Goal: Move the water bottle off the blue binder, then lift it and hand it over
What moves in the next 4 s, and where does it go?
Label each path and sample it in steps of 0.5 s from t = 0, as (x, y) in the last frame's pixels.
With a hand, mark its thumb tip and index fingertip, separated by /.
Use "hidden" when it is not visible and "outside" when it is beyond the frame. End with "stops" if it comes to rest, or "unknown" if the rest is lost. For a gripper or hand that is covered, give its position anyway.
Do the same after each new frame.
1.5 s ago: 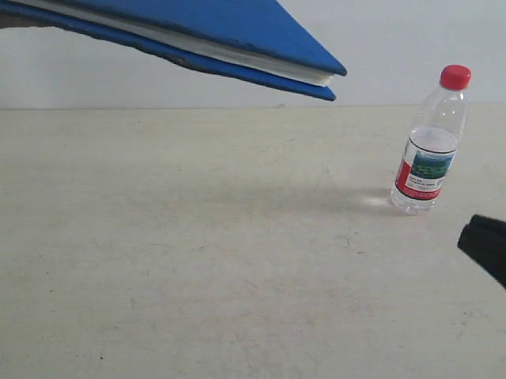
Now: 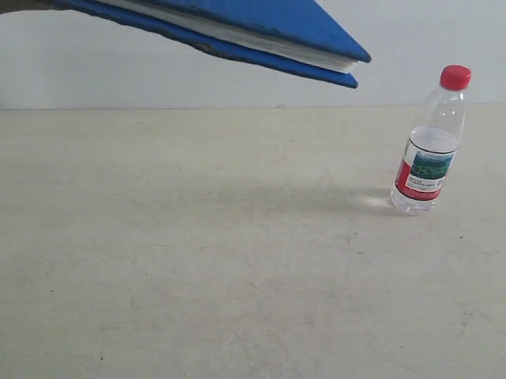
blue binder: (221, 8) (207, 58) (199, 96) (201, 114) (213, 101) (202, 113) (194, 117) (193, 129) (188, 137)
human hand: outside outside (168, 29)/(151, 83) (172, 53)/(154, 103) (183, 29)/(162, 88) (176, 43)/(154, 101) (168, 51)/(146, 107) (168, 65)/(145, 121) (164, 74)/(141, 130)

